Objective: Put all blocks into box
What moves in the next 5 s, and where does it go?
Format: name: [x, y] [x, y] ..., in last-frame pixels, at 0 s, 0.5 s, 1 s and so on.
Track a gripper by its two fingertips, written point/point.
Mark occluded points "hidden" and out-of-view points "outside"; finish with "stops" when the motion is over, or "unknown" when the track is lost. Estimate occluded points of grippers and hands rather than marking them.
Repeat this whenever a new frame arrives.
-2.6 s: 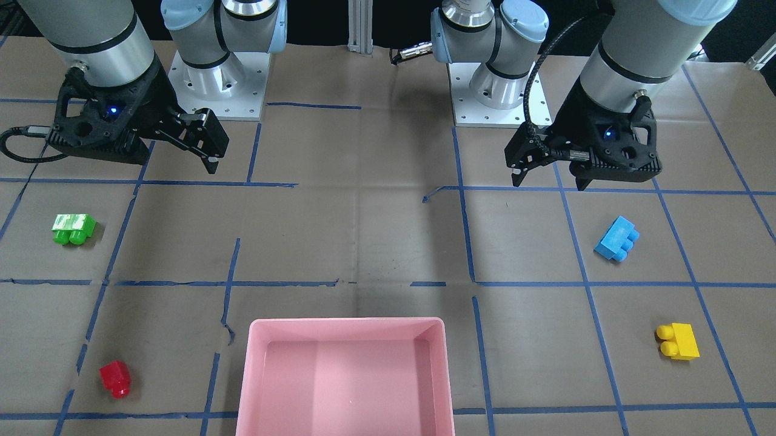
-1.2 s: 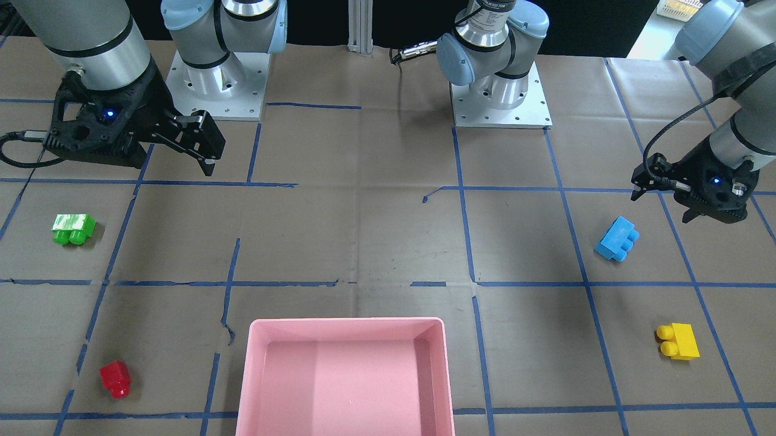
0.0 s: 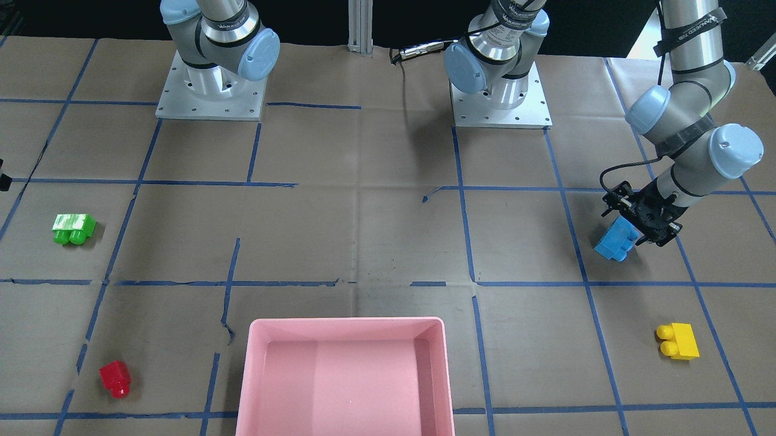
blue block: [617, 239] [622, 246] [627, 253] [631, 261] [563, 303] [486, 349] [419, 389] [412, 389] [405, 390] stops
green block: [73, 229] [73, 229] [73, 229] [73, 229] [57, 235] [39, 241] [24, 254] [32, 301] [47, 346] [144, 365] [241, 383]
robot's left gripper: [635, 242]/[604, 216] [632, 246]/[603, 222] [629, 248]/[608, 230] [642, 269]/[619, 249] [620, 315]/[597, 287] [533, 364]/[513, 330] [446, 398]/[426, 363] [433, 401]/[411, 362] [506, 405]/[467, 356] [643, 360]/[593, 326] [708, 333]/[658, 317]
robot's right gripper: [8, 188]/outside [48, 216]/outside [80, 227]/[35, 224] [85, 226]/[41, 224] [87, 228]/[48, 226] [78, 231]/[47, 230] [34, 250]/outside [4, 284]/outside [72, 342]/[21, 347] [215, 382]/[165, 386] [313, 393]/[270, 396]

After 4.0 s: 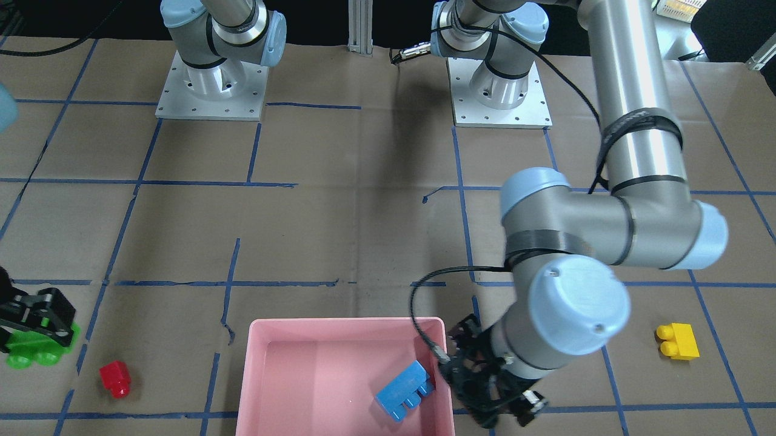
green block: [40, 345] [137, 364] [234, 382] [309, 394] [315, 385] [319, 378] stops
yellow block: [678, 340] [678, 340] [678, 340] [678, 341] [680, 343] [681, 345] [678, 353] [603, 371] [509, 391] [418, 411] hidden
robot's left gripper: [496, 405]/[459, 356] [635, 364]/[585, 328] [707, 333]/[656, 316] [713, 336]/[666, 333] [703, 336]/[660, 335] [695, 336]/[660, 336] [680, 342]/[669, 341] [639, 359]/[637, 358] [539, 395]/[536, 394] [426, 389]/[422, 386] [437, 356]/[405, 335]
robot's right gripper: [64, 338]/[13, 343] [205, 380]/[155, 384] [311, 393]/[268, 396] [326, 383]/[270, 385] [315, 351]/[255, 353] [246, 346]/[181, 345] [133, 361]/[64, 369] [132, 375]/[71, 397] [143, 379]/[90, 401] [147, 377]/[105, 393] [138, 380]/[118, 387]

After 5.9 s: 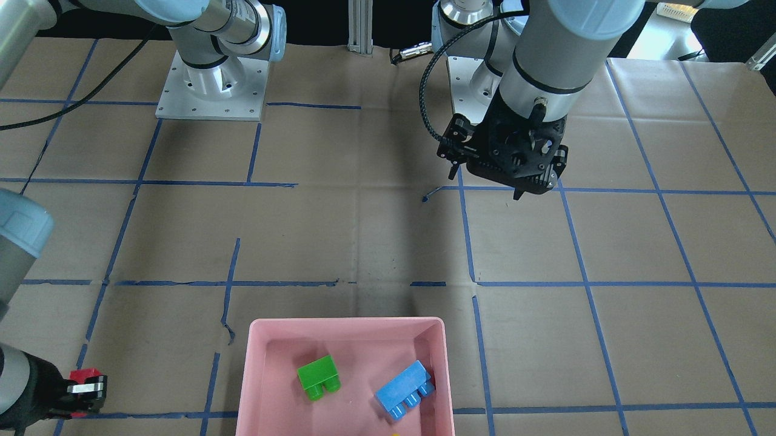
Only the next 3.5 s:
red block: [84, 391] hidden hidden hidden hidden hidden [281, 391] [281, 391]
robot's left gripper: [513, 197]/[454, 179] [537, 170]/[476, 154] [553, 158]/[492, 144] stops
robot's right gripper: [100, 406]/[78, 410] [202, 391]/[180, 391] [294, 385]/[276, 384] [312, 387]/[271, 384] [290, 365]/[231, 358] [230, 289]/[163, 284] [222, 206]/[158, 200] [224, 190]/[162, 183]

